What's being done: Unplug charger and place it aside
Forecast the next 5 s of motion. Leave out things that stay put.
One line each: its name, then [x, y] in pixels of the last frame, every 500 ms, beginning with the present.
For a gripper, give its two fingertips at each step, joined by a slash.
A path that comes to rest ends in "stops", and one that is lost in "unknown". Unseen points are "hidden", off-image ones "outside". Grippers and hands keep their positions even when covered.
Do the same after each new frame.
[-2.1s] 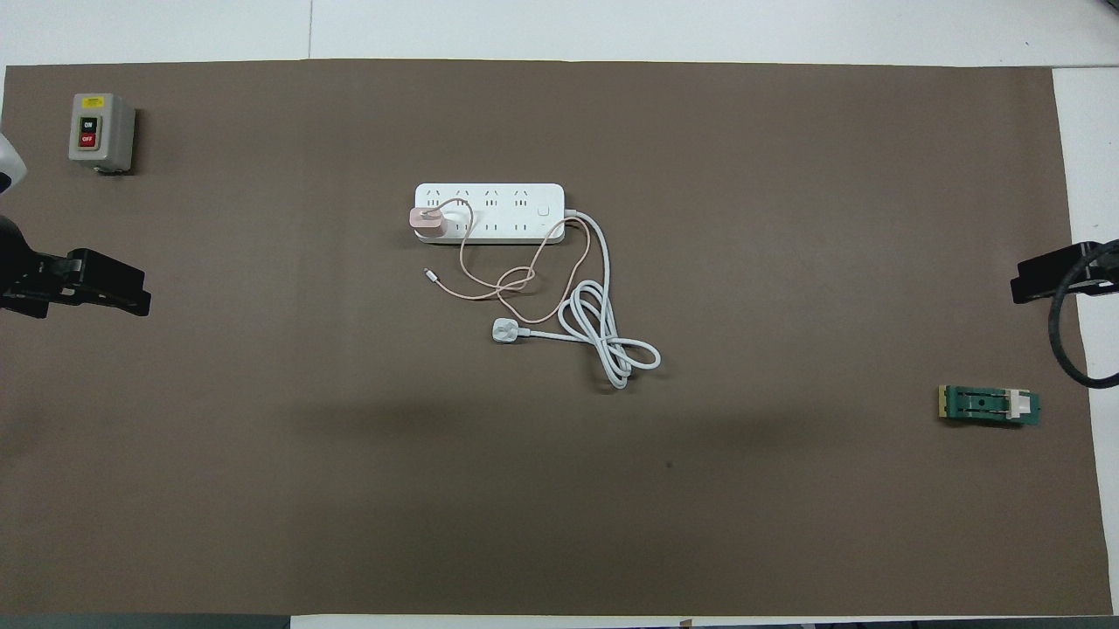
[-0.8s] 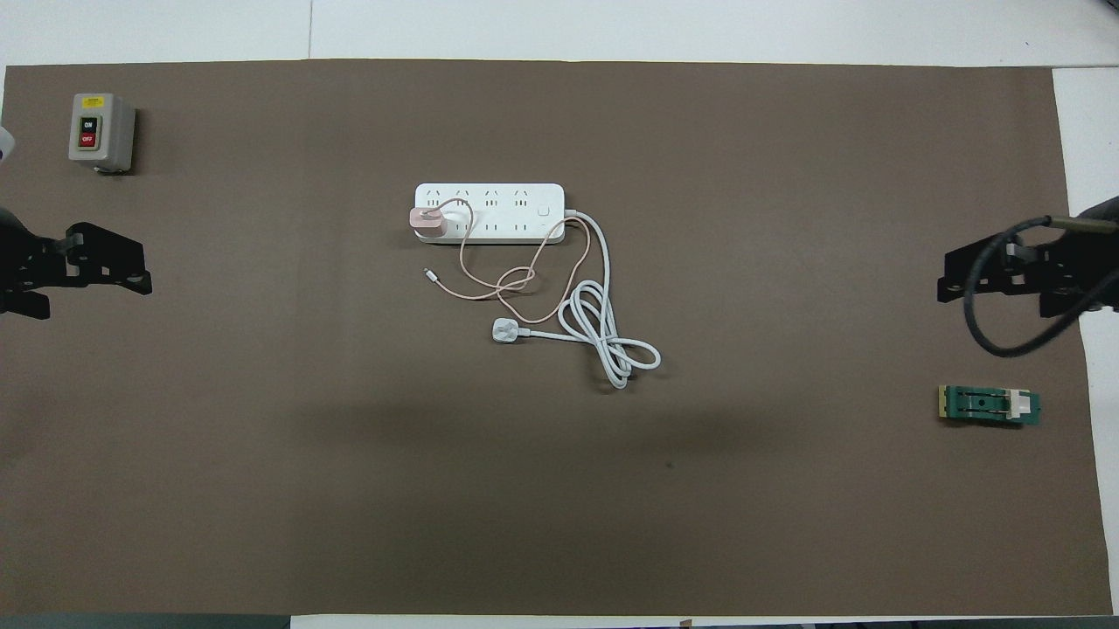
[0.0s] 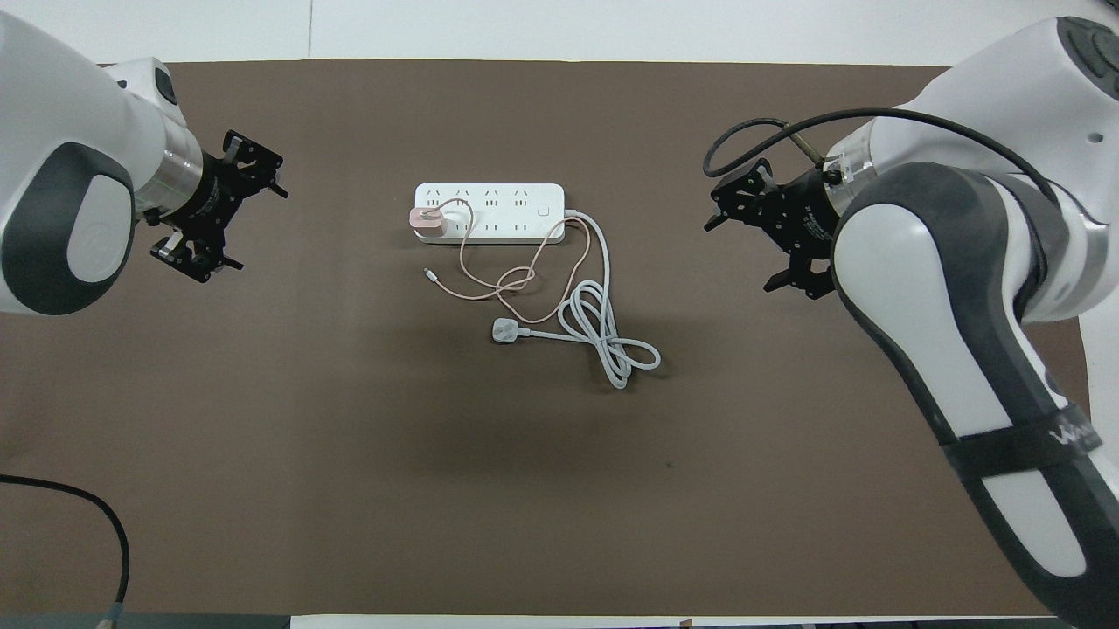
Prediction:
pink charger: [427, 220] [427, 220] [427, 220] [427, 220] [427, 220] [427, 220] [427, 220] [427, 220] [419, 216] [383, 201] [291, 210]
robot's left gripper: [274, 194]/[231, 260] [365, 181]/[350, 247] [414, 188]/[402, 249] [418, 189]/[406, 250] [421, 205]/[414, 240] [420, 212]/[417, 232] [420, 212]/[417, 232] [420, 212]/[417, 232] [420, 211]/[416, 232] [360, 185]/[356, 207] [213, 204]/[201, 226]
robot's right gripper: [770, 282]/[715, 227] [641, 253]/[613, 188] [550, 237]/[539, 176] [531, 233]/[523, 175] [528, 236]/[520, 179] [524, 242]/[516, 186] [540, 241]/[530, 185] [529, 242]/[518, 186] stops

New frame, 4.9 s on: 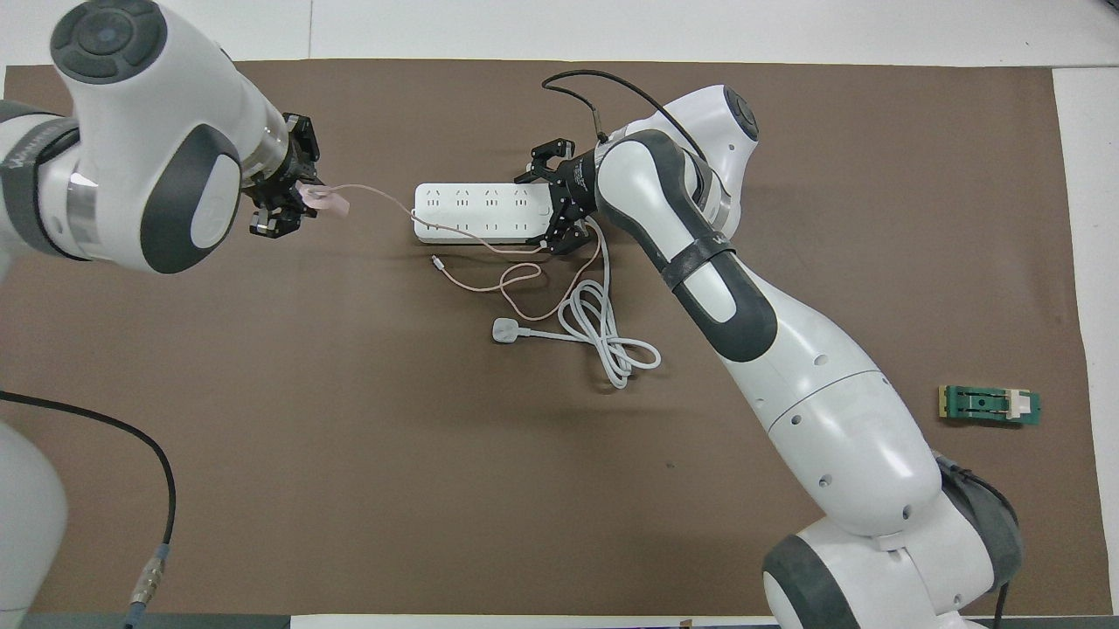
pink charger: [325, 201] [107, 261] [109, 275] [116, 279] [176, 271] [198, 267] stops
robot's left gripper: [247, 198]/[237, 221] [105, 241]/[86, 260] [118, 267]/[101, 285] [130, 264]/[106, 289] [139, 241]/[82, 292] [102, 252]/[18, 287] [111, 271]/[17, 300] [95, 304]/outside [113, 309]/[13, 321] [114, 311]/[14, 321] [122, 302]/[24, 310]
robot's right gripper: [528, 240]/[518, 186] [535, 222]/[525, 162] [625, 209]/[597, 139] [778, 211]/[718, 146] [998, 195]/[905, 179] outside/[1023, 276] outside/[1022, 301] outside/[1021, 303] [1116, 298]/[1012, 304] stops

